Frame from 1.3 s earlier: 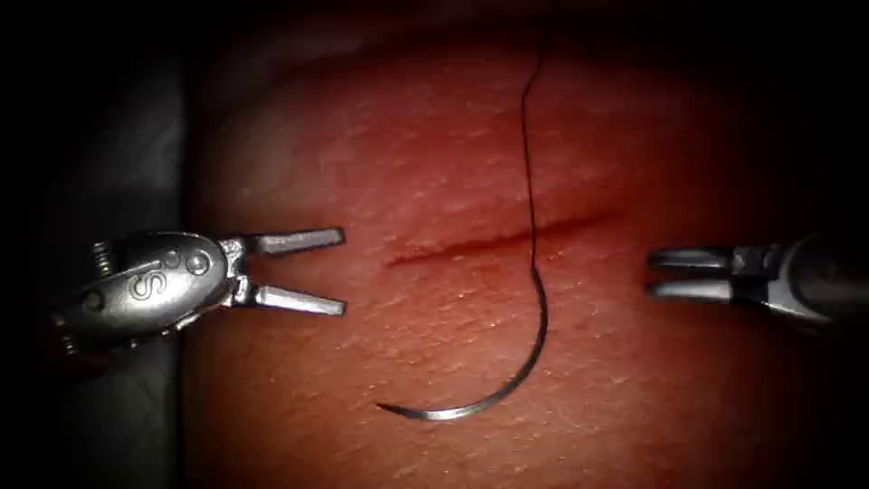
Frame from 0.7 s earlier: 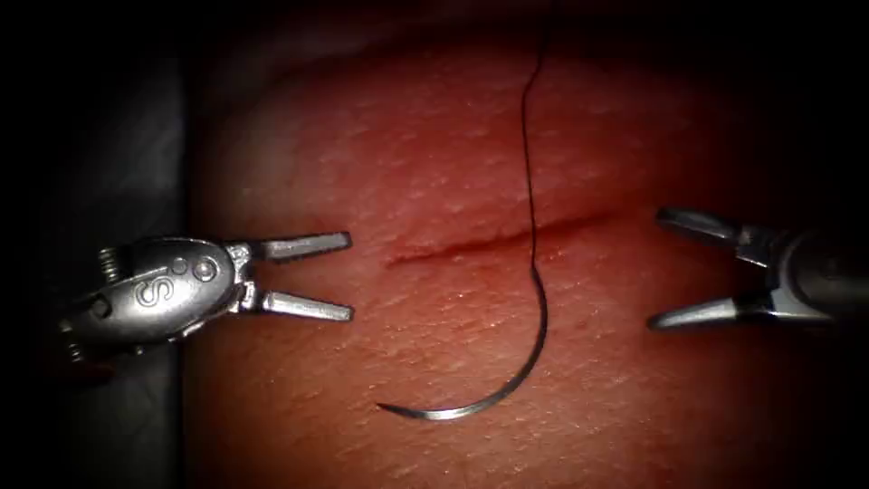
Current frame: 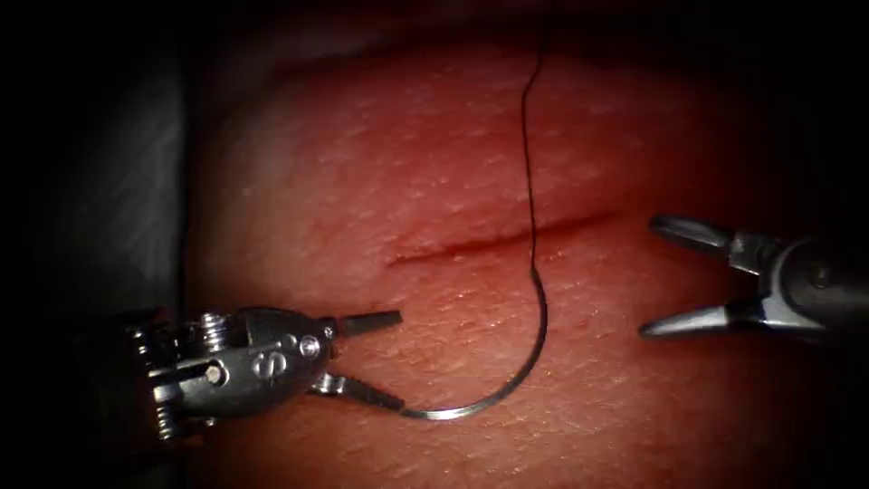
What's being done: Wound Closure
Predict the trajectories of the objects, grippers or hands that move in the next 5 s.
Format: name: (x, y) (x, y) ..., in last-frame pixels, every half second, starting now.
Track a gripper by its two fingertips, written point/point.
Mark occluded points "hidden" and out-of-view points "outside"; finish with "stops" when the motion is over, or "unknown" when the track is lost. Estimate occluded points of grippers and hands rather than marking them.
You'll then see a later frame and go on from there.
curved suture needle: (492, 372) (491, 340) (491, 308) (499, 279) (535, 262) (543, 245) (544, 249) (546, 261) (549, 266) (550, 264) (541, 268)
dark suture thread: (527, 143) (522, 121) (518, 99) (529, 80) (588, 73) (599, 61) (603, 67) (607, 80) (627, 101) (657, 119) (692, 150)
left gripper: (401, 316)/(403, 406) (411, 319)/(413, 386) (422, 322)/(423, 366) (439, 319)/(438, 345) (473, 291)/(470, 320) (482, 276)/(480, 307) (484, 281)/(482, 311) (450, 252)/(468, 400) (439, 218)/(460, 420) (466, 209)/(473, 365) (495, 228)/(494, 346)
right gripper: (650, 221)/(641, 330) (647, 226)/(635, 331) (644, 231)/(629, 332) (641, 225)/(625, 318) (633, 180)/(619, 252) (602, 157)/(582, 227) (570, 172)/(558, 214) (565, 193)/(560, 219) (572, 198)/(571, 230) (571, 204)/(575, 241) (559, 220)/(566, 258)

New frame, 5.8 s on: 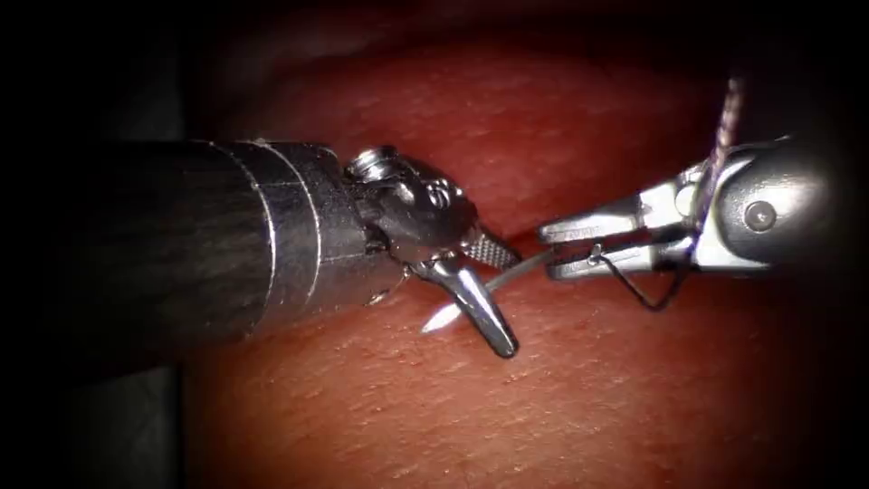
curved suture needle: (520, 273) (523, 269) (518, 250) (512, 248) (501, 254) (495, 256) (502, 255) (502, 259) (505, 258) (522, 256) (538, 253)
dark suture thread: (703, 206) (680, 204) (604, 183) (543, 184) (483, 201) (441, 211) (458, 206) (458, 216) (474, 221) (532, 232) (590, 242)
left gripper: (519, 262)/(512, 353) (536, 307)/(534, 327) (555, 286)/(551, 301) (563, 271)/(561, 286) (558, 262)/(559, 281) (555, 254)/(558, 275) (559, 253)/(563, 272) (559, 256)/(563, 276) (561, 256)/(565, 277) (576, 255)/(580, 276) (591, 254)/(595, 276)
right gripper: (539, 232)/(549, 272) (539, 230)/(546, 268) (540, 160)/(559, 293) (553, 134)/(559, 264) (566, 117)/(557, 243) (573, 104)/(551, 227) (561, 105)/(538, 231) (564, 105)/(541, 230) (565, 104)/(541, 226) (561, 102)/(535, 221) (557, 101)/(529, 217)

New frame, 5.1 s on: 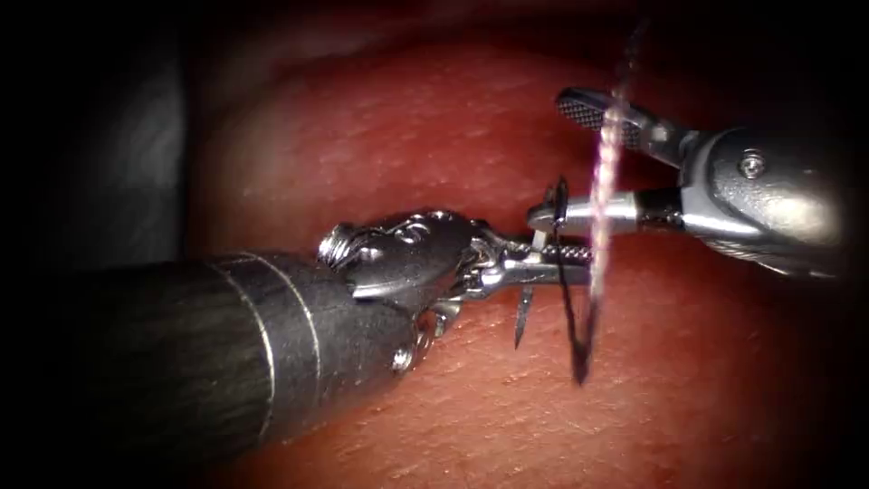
curved suture needle: (540, 253) (547, 243) (553, 229) (535, 204) (497, 168) (447, 154) (429, 160) (413, 167) (412, 176) (417, 185) (413, 186)
dark suture thread: (597, 243) (619, 240) (627, 234) (589, 183) (513, 94) (449, 101) (456, 168) (468, 239) (474, 268) (478, 280) (470, 280)
left gripper: (593, 254)/(597, 276) (575, 238)/(604, 292) (549, 218)/(609, 315) (500, 210)/(571, 347) (431, 211)/(496, 387) (431, 273)/(473, 415) (450, 282)/(480, 386) (469, 288)/(490, 353) (471, 290)/(490, 344) (467, 292)/(486, 345) (465, 291)/(482, 342)
right gripper: (557, 101)/(528, 216) (539, 112)/(518, 204) (523, 125)/(512, 182) (494, 109)/(487, 147) (454, 67)/(447, 102) (404, 65)/(400, 98) (382, 80)/(380, 112) (362, 96)/(363, 128) (361, 111)/(363, 141) (366, 125)/(370, 154) (363, 128)/(366, 157)

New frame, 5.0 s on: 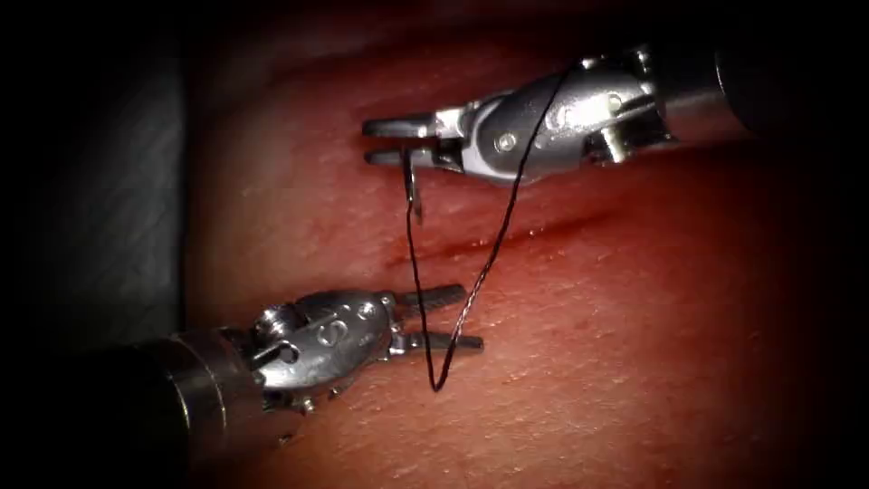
curved suture needle: (413, 186) (408, 183) (406, 183) (403, 196) (398, 217) (402, 226) (411, 228) (416, 233) (420, 241) (427, 254) (437, 268)
dark suture thread: (470, 280) (464, 275) (461, 275) (460, 288) (457, 312) (464, 319) (483, 309) (500, 303) (513, 302) (534, 307) (548, 317)
left gripper: (464, 291)/(482, 342) (462, 289)/(481, 341) (461, 289)/(480, 341) (459, 288)/(477, 340) (458, 293)/(474, 338) (456, 299)/(470, 338) (453, 301)/(467, 340) stops
right gripper: (363, 128)/(365, 158) (359, 122)/(361, 152) (358, 124)/(360, 154) (354, 139)/(357, 168) (343, 164)/(347, 191) (347, 174)/(350, 199) (360, 175)/(362, 202) (366, 182)/(368, 209) (370, 190)/(372, 218) (382, 213)/(386, 240) (394, 237)/(399, 262)

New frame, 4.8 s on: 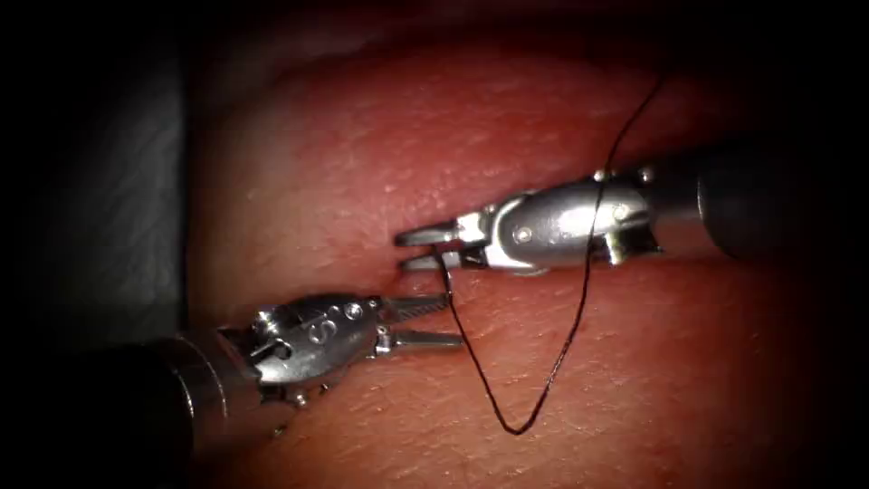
curved suture needle: (437, 269) (436, 268) (429, 250) (421, 233) (414, 216) (411, 199) (401, 183) (388, 180) (376, 183) stops
dark suture thread: (557, 314) (535, 321) (523, 318) (511, 315) (498, 312) (477, 259) (399, 132) (304, 88) (221, 133) (234, 111) (253, 86)
right gripper: (395, 240)/(401, 265) (392, 231)/(396, 257) (384, 208)/(387, 235) (376, 186)/(378, 213) (368, 163)/(369, 192) (374, 146)/(372, 174) (369, 123)/(364, 149) (345, 122)/(341, 146) (314, 139)/(315, 162) (310, 129)/(311, 151) (309, 124)/(310, 144)

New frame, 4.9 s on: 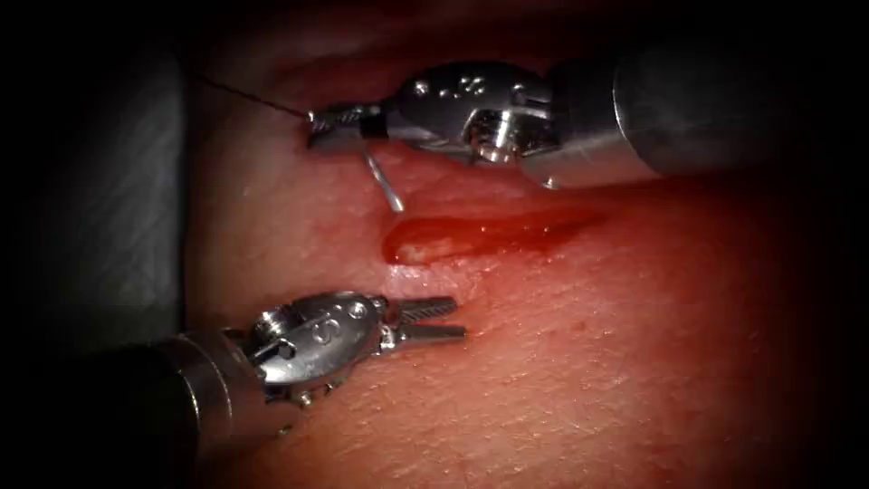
curved suture needle: (375, 175) (379, 183) (388, 200) (402, 224) (409, 234) (409, 224) (413, 225) (416, 232) (419, 238) (422, 238) (440, 264)
dark suture thread: (244, 94) (285, 57) (299, 57) (307, 67) (311, 72) (330, 67) (357, 64) (351, 69) (345, 74) (373, 72) (350, 75)
left gripper: (454, 304)/(466, 331) (455, 307)/(464, 334) (456, 308)/(464, 334) (456, 309)/(464, 334) (456, 310)/(464, 334) (455, 311)/(463, 334) (457, 306)/(466, 336) (462, 292)/(473, 339) (468, 278)/(480, 343) (483, 274)/(489, 299) (497, 289)/(508, 314)
right gripper: (307, 122)/(308, 143) (319, 130)/(316, 148) (335, 156)/(329, 175) (347, 186)/(342, 204) (355, 178)/(339, 211) (357, 138)/(333, 179) (365, 135)/(351, 161) (383, 133)/(361, 172) (402, 132)/(370, 183) (413, 130)/(376, 189) (432, 173)/(406, 239)

